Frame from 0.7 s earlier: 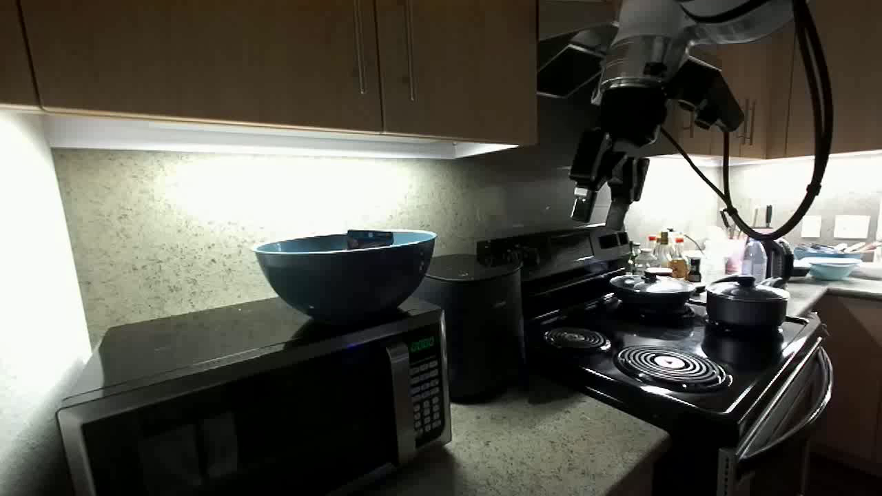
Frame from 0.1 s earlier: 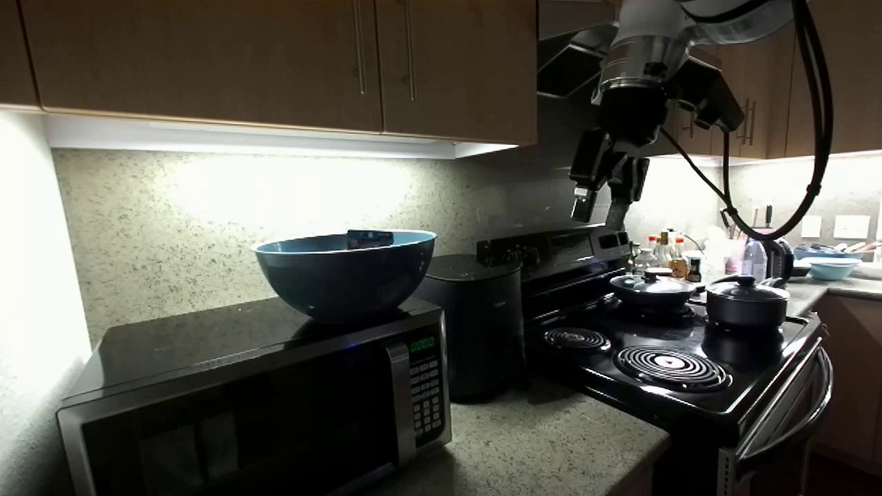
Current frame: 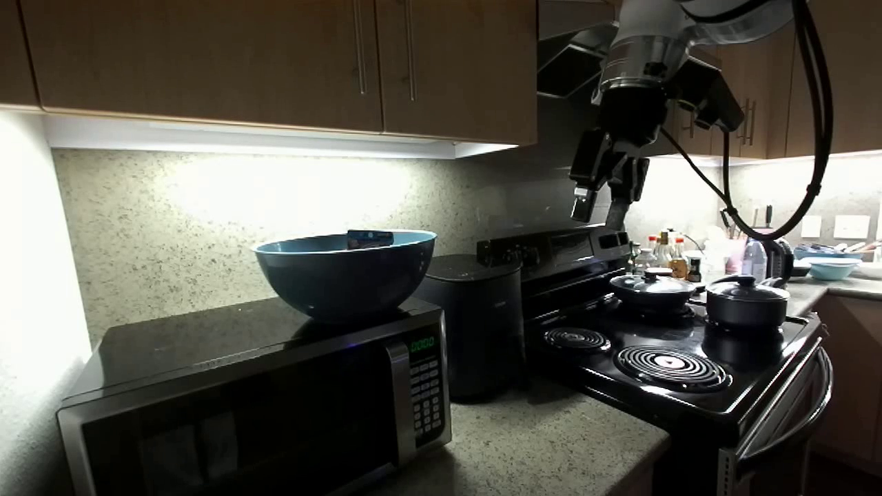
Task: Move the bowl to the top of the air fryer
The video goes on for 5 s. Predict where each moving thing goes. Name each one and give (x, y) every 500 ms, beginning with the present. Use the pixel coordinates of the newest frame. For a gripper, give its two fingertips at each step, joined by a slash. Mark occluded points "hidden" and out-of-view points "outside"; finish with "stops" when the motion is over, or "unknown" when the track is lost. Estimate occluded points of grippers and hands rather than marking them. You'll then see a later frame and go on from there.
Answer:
large blue bowl: (346, 276) (346, 276) (346, 276) (346, 276) (345, 276) (342, 276) (345, 274) (346, 273) (344, 275) (368, 275) (429, 266)
gripper: (612, 230)/(581, 222) (588, 225)/(557, 219) (544, 226)/(511, 224) (523, 242)/(482, 235) (471, 255)/(425, 242) (469, 252)/(423, 237) (462, 255)/(416, 240) (446, 284)/(410, 276) (428, 272)/(415, 269) (445, 264)/(441, 263) (514, 262)/(510, 260)

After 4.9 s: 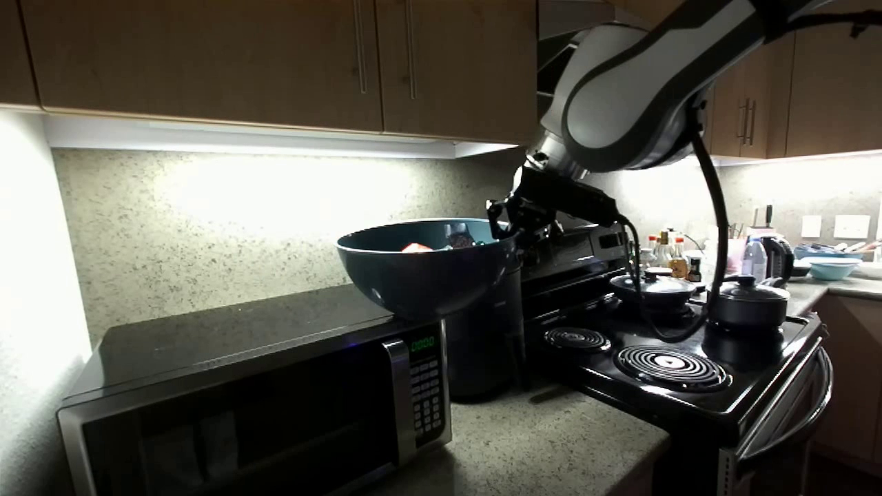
large blue bowl: (426, 267) (448, 261) (470, 254) (480, 227) (481, 236) (478, 227) (466, 228) (460, 237) stops
gripper: (504, 262)/(500, 260) (537, 268)/(533, 266) (541, 262)/(538, 260) (539, 236)/(536, 234) (540, 245)/(537, 243) (529, 242)/(526, 240) (513, 243)/(511, 241) (510, 240)/(499, 229) (514, 230)/(493, 207) (522, 207)/(500, 180) (555, 217)/(529, 190)

